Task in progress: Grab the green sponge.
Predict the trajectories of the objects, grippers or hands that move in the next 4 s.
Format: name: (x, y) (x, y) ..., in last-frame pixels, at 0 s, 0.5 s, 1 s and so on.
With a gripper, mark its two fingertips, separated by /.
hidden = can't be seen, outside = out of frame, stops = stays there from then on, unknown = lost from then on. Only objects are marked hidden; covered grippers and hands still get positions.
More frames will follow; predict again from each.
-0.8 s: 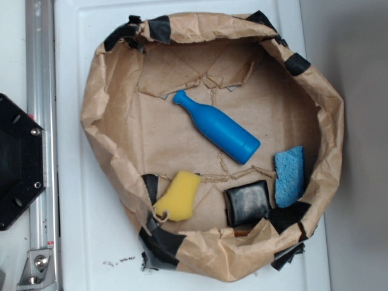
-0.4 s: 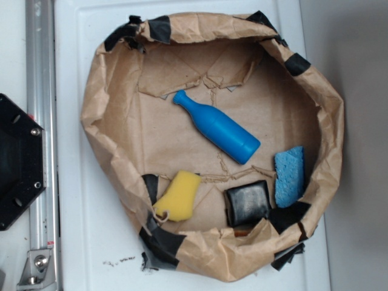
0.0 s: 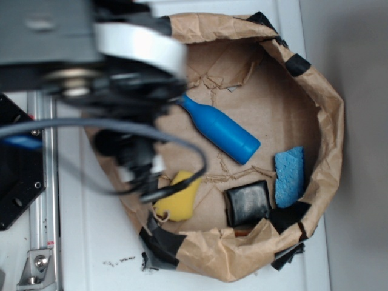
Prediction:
yellow sponge: (179, 196) (179, 196) (179, 196) (180, 196) (180, 196) (173, 193) (163, 187) (157, 174) (166, 152)
blue plastic bottle: (219, 129) (219, 129) hidden hidden (214, 134) (213, 134) (212, 134) (213, 132) (221, 124)
black leather wallet: (247, 204) (247, 204) (247, 204) (246, 204) (240, 205) (237, 205) stops
black robot gripper: (115, 103)/(132, 172) (184, 99)/(224, 160) (202, 130)/(241, 181) (203, 150)/(238, 197) (188, 155)/(221, 205) (176, 159)/(203, 207) (168, 161)/(187, 205) (166, 155)/(177, 196) (178, 133)/(189, 176)

